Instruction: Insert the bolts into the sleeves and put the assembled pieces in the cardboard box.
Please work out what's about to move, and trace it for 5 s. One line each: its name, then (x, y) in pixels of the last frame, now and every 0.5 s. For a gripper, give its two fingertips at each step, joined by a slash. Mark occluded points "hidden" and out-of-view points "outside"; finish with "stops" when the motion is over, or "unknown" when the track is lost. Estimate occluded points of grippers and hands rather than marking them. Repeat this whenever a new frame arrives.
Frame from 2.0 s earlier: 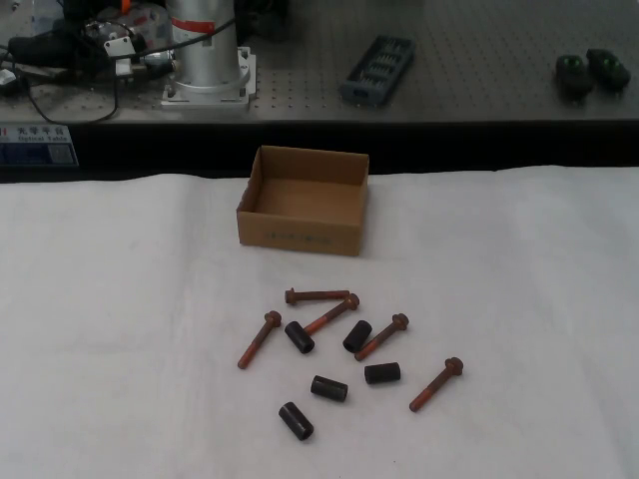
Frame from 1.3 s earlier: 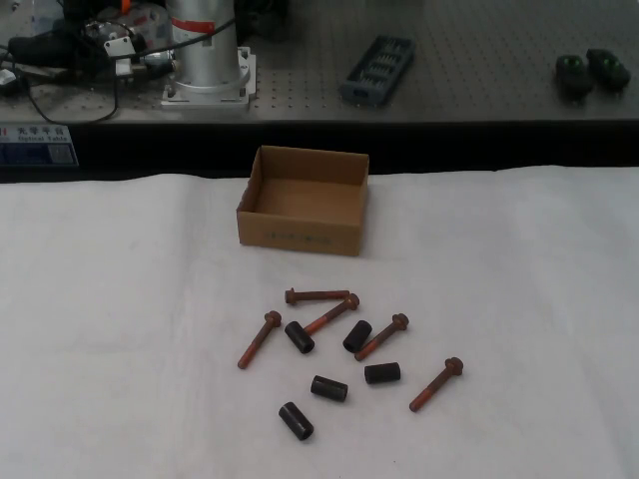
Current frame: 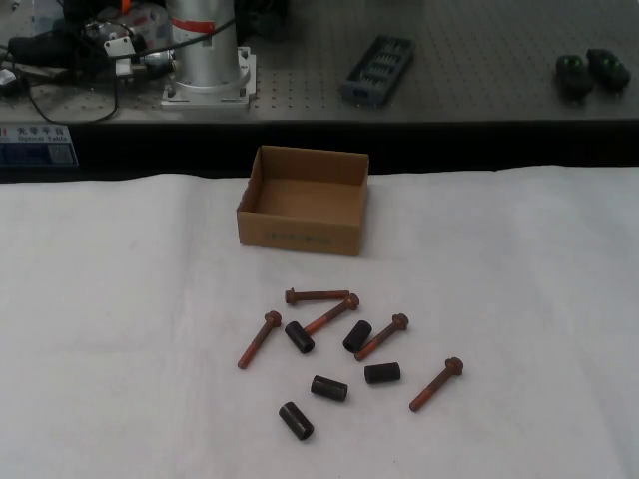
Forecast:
robot's left gripper: outside outside outside outside/(53, 477) outside/(52, 476) outside/(52, 476) outside/(52, 476) outside/(52, 476) outside/(45, 472) outside/(36, 467) outside/(36, 466)
robot's right gripper: outside outside outside outside (564, 366)/(577, 389) (427, 343)/(448, 363) (432, 353)/(453, 373) (430, 353)/(450, 374) (437, 374)/(456, 392) (429, 380)/(448, 398) (431, 387)/(436, 391)

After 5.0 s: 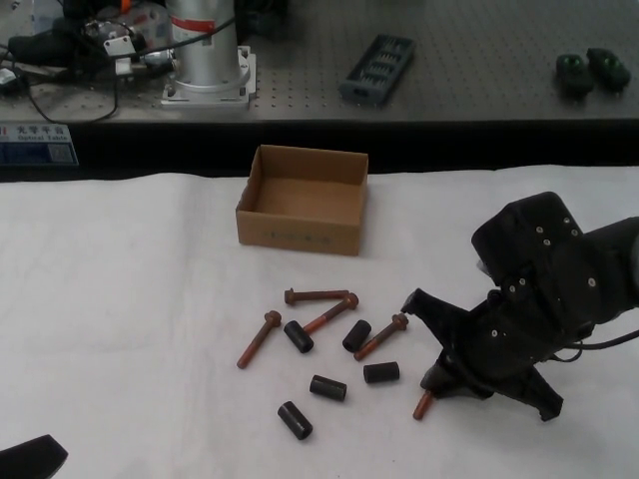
rusty bolt: (435, 388) (470, 351) (568, 371) (629, 401) (634, 411) (637, 417) (637, 417) (637, 417) (636, 416) (627, 399) (605, 361)
robot's left gripper: outside/(36, 466) outside/(35, 457) outside/(71, 476) (158, 420)/(165, 414) (316, 350)/(326, 344) (286, 413)/(309, 399) (281, 407)/(303, 392) (299, 425)/(319, 408) (322, 430)/(342, 414) (320, 434)/(339, 418) (329, 445)/(344, 434)
robot's right gripper: (431, 387)/(436, 391) (462, 338)/(468, 341) (590, 361)/(597, 362) (637, 394)/outside outside stops

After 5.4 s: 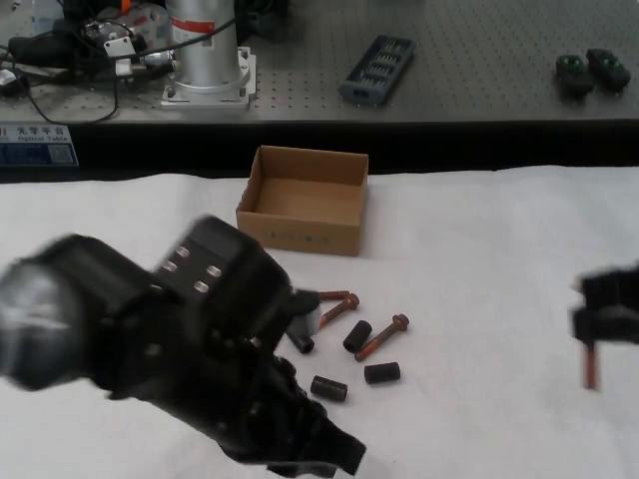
rusty bolt: (588, 331) (437, 218) (351, 194) (337, 195) (337, 191) (336, 193) (335, 193) (345, 182) (354, 171) (353, 156) (346, 149)
black sleeve: hidden (310, 321) (317, 309) (322, 285) (319, 272) (320, 266) (319, 263) (317, 243) (316, 233) (319, 238) (323, 229)
robot's left gripper: (330, 466)/(346, 471) (321, 351)/(333, 361) (320, 309)/(329, 318) (325, 290)/(334, 297) (322, 279)/(331, 287) (319, 262)/(329, 270) (318, 261)/(328, 270) (313, 254)/(324, 261) (315, 233)/(326, 238) (315, 237)/(326, 243) (321, 241)/(331, 247)
robot's right gripper: (610, 342)/(617, 342) (431, 220)/(435, 224) (343, 178)/(347, 183) (335, 183)/(339, 187) (335, 182)/(338, 186) (334, 186)/(338, 190) (333, 189)/(337, 191) (349, 171)/(354, 174) (353, 160)/(357, 163) (350, 143)/(355, 145) (344, 141)/(348, 144)

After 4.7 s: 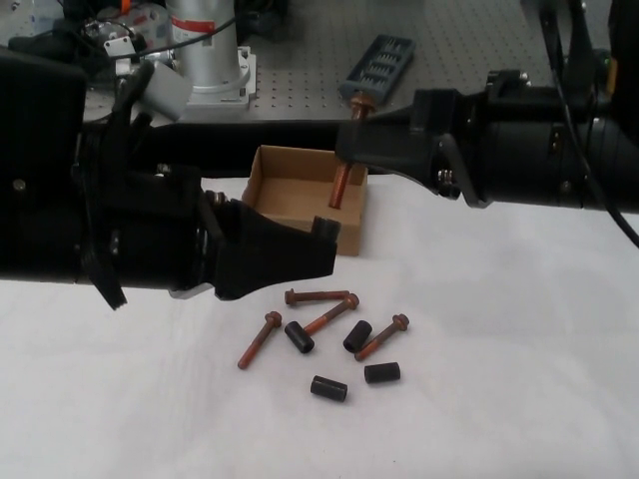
rusty bolt: (350, 149) (343, 149) (343, 151) (334, 183) (321, 199) (315, 187) (316, 170) (322, 176) (323, 190) (324, 202) (324, 203)
black sleeve: (321, 241) (323, 222) (327, 214) (328, 212) (323, 187) (319, 170) (319, 159) (324, 168) (325, 184) (325, 198) (325, 199)
robot's left gripper: (320, 242)/(331, 248) (323, 221)/(334, 227) (321, 212)/(333, 218) (323, 214)/(334, 220) (323, 203)/(335, 209) (312, 173)/(325, 180) (322, 140)/(334, 143) (331, 173)/(341, 174) (315, 177)/(340, 180) (310, 175)/(336, 176) (290, 192)/(290, 192)
robot's right gripper: (348, 139)/(352, 141) (343, 140)/(346, 143) (341, 141)/(345, 144) (331, 183)/(335, 184) (324, 187)/(342, 192) (332, 195)/(358, 201) (496, 204)/(498, 205) (507, 200)/(508, 201) (506, 200)/(508, 201) (506, 200)/(508, 201) (514, 254)/(516, 255)

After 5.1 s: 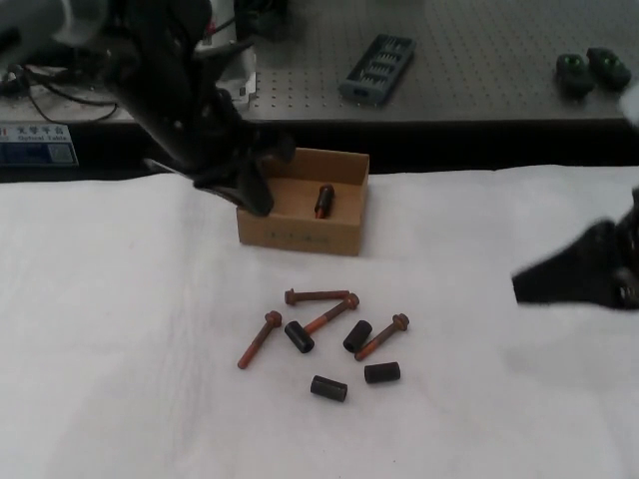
black sleeve: (382, 373) (382, 373) (382, 373) (382, 373) (382, 373) (382, 373) (382, 373) (382, 373) (382, 373) (386, 378) (393, 390)
robot's left gripper: (281, 195)/(281, 195) (204, 306)/(204, 306) (154, 396)/(155, 396) (155, 387)/(156, 387) (156, 386)/(156, 386) (156, 386)/(157, 386) (156, 386)/(157, 386) (156, 386)/(157, 386) (156, 385)/(157, 385) (160, 374)/(160, 374) (160, 373)/(160, 374)
robot's right gripper: (527, 292)/(529, 292) (569, 371)/(572, 371) (567, 365)/(570, 366) (463, 273)/(473, 279) (398, 283)/(418, 298) (402, 295)/(420, 312) (385, 316)/(403, 332) (383, 323)/(401, 338) (388, 327)/(399, 337) (384, 331)/(395, 341) (393, 333)/(398, 336)

